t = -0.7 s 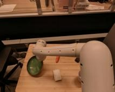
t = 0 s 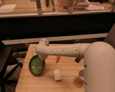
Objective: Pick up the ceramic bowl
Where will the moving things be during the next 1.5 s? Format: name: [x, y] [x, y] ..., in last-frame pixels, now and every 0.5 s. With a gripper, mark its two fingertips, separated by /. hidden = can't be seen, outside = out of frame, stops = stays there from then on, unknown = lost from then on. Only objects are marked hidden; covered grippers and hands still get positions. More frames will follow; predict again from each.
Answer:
robot's right gripper: [45, 59]/[44, 60] [46, 58]/[45, 59] [47, 58]/[46, 59] [47, 58]/[46, 58]

